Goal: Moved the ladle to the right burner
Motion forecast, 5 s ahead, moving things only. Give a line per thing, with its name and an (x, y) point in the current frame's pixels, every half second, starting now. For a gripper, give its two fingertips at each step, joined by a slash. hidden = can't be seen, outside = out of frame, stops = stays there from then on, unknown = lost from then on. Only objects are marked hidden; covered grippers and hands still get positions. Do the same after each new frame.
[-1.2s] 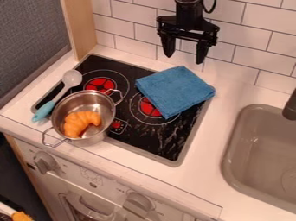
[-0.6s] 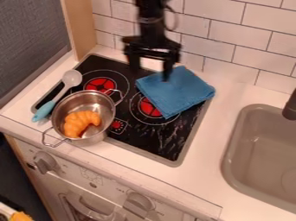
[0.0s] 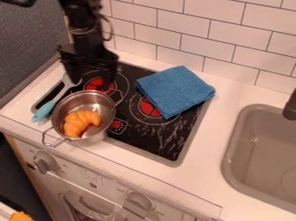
grey ladle with teal handle: (58, 96) (58, 96) (58, 96) (61, 95) (63, 95) (81, 82) (112, 60) (148, 75) (161, 110) (157, 134) (154, 144)
black robot gripper: (76, 83)/(106, 90) (41, 84)/(71, 90) (45, 92)/(72, 94) (57, 93)/(72, 94) (62, 93)/(68, 94) (79, 80)/(85, 82) (111, 57)/(117, 59) (145, 70)/(154, 73) (159, 106)/(168, 108) (156, 127)/(164, 129) (149, 129)/(170, 135)

